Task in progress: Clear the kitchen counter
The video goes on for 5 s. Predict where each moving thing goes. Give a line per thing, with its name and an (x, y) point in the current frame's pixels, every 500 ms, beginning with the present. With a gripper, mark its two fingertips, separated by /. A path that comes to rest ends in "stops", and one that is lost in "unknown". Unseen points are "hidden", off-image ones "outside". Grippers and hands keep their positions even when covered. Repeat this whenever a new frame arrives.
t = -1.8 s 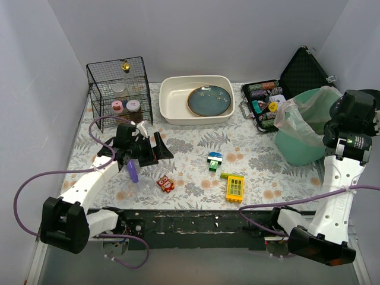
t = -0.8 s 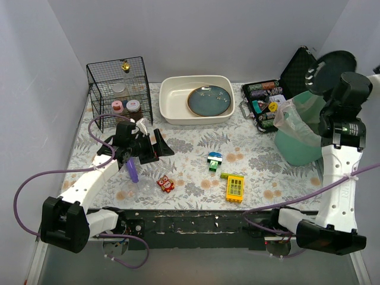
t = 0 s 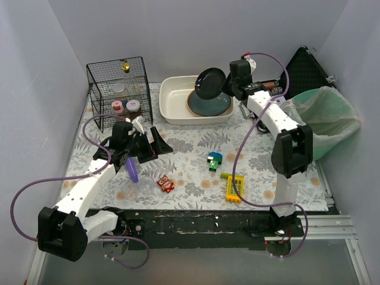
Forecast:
small black plate: (210, 83) (207, 100) stops
clear drinking glass: (147, 186) (147, 186) (147, 186) (147, 186) (147, 186) (147, 186) (147, 186) (147, 186) (147, 186) (153, 181) (167, 154)
robot's left gripper: (160, 156)/(173, 150) (159, 157)/(172, 150) (159, 158)/(172, 152) (159, 158)/(172, 152) (157, 157)/(171, 150) (134, 145)/(146, 133) (133, 151)/(146, 139) (134, 152)/(146, 141) (134, 152)/(146, 141) (134, 152)/(146, 141) (144, 145)/(153, 135)
robot's right gripper: (224, 87)/(224, 87) (220, 104)/(220, 104) (220, 103)/(224, 106) (225, 94)/(230, 99) (223, 105)/(229, 107) (180, 165)/(186, 164) (157, 185)/(165, 184) (146, 178)/(155, 177) (150, 178)/(157, 177) (157, 180)/(157, 180) (179, 152)/(179, 152)

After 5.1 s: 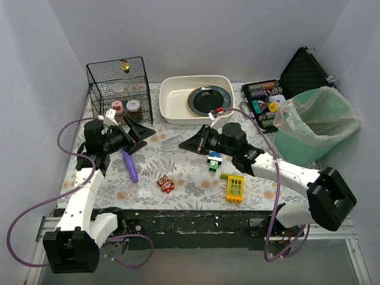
clear drinking glass: (171, 145) (173, 143) (174, 143) (175, 143) (176, 143) (176, 143) (176, 143) (176, 140) (181, 120) (181, 100) (179, 96)
robot's left gripper: (149, 142)/(156, 132) (167, 142)/(170, 134) (168, 142)/(168, 136) (169, 142)/(169, 138) (172, 145)/(171, 142) (172, 145)/(172, 141) (173, 144)/(172, 142) (173, 143)/(173, 141) (176, 124)/(177, 120) (172, 88)/(179, 85) (174, 94)/(182, 94)
robot's right gripper: (180, 145)/(180, 145) (181, 142)/(181, 142) (182, 143)/(182, 143) (182, 142)/(182, 142) (182, 141)/(182, 141) (182, 142)/(182, 142) (181, 142)/(181, 142) (181, 141)/(181, 143) (206, 133)/(208, 136) (224, 149)/(229, 150) (233, 164)/(239, 166)

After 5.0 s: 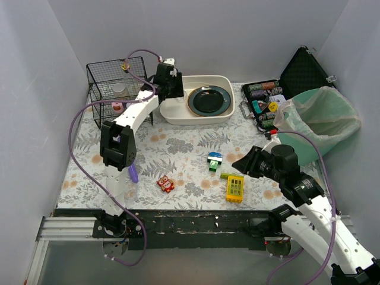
clear drinking glass: (179, 95) (175, 103) (175, 108) stops
robot's left gripper: (174, 92)/(183, 92) (169, 104)/(178, 105) (172, 108)/(180, 109) (170, 109)/(183, 110) (170, 106)/(188, 107) (134, 103)/(153, 97) (121, 126)/(139, 117) stops
robot's right gripper: (233, 164)/(238, 165) (235, 167)/(240, 168) (234, 169)/(240, 170) (234, 169)/(240, 171) (233, 170)/(239, 171) (198, 171)/(206, 170) (145, 184)/(155, 180) (135, 185)/(145, 182) (129, 187)/(141, 184) (128, 189)/(144, 184) (135, 187)/(137, 186)

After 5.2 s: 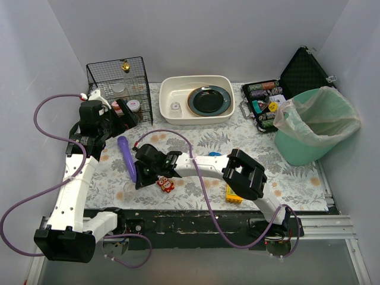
clear drinking glass: (131, 191) (149, 179) (176, 145) (185, 137) (186, 136) (187, 137) (188, 138) (186, 111) (184, 75) (177, 92) (174, 95)
robot's left gripper: (121, 126)/(139, 117) (127, 123)/(144, 114) (153, 123)/(158, 113) (172, 133)/(172, 125) (178, 136)/(178, 132) (184, 139)/(183, 136) (186, 138)/(185, 137) (181, 106)/(182, 103) (179, 72)/(185, 68) (178, 92)/(186, 92) (169, 92)/(177, 92)
robot's right gripper: (137, 187)/(137, 187) (158, 174)/(158, 174) (193, 139)/(193, 139) (197, 135)/(197, 135) (198, 133)/(198, 133) (198, 134)/(198, 134) (198, 135)/(199, 135) (227, 122)/(234, 125) (241, 138)/(252, 141) (243, 151)/(254, 153) (242, 154)/(253, 157)

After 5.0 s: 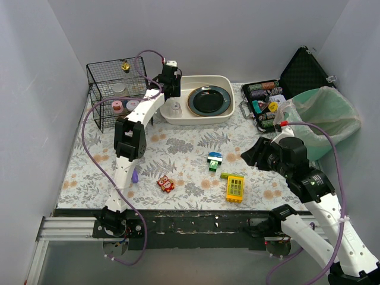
robot's left gripper: (169, 92)/(177, 92) (170, 94)/(179, 94) (169, 95)/(185, 95) (170, 79)/(188, 77) (159, 114)/(177, 111) (150, 141)/(168, 135) (149, 140)/(167, 134) (147, 141)/(165, 134) (144, 145)/(162, 139) (145, 144)/(163, 138) (140, 133)/(158, 127)
robot's right gripper: (242, 154)/(253, 157) (241, 157)/(252, 159) (239, 159)/(251, 161) (238, 158)/(250, 160) (237, 156)/(249, 159) (237, 162)/(249, 165) (238, 163)/(250, 167) (238, 163)/(250, 166) (235, 163)/(249, 167) (235, 124)/(251, 128) (239, 124)/(255, 127)

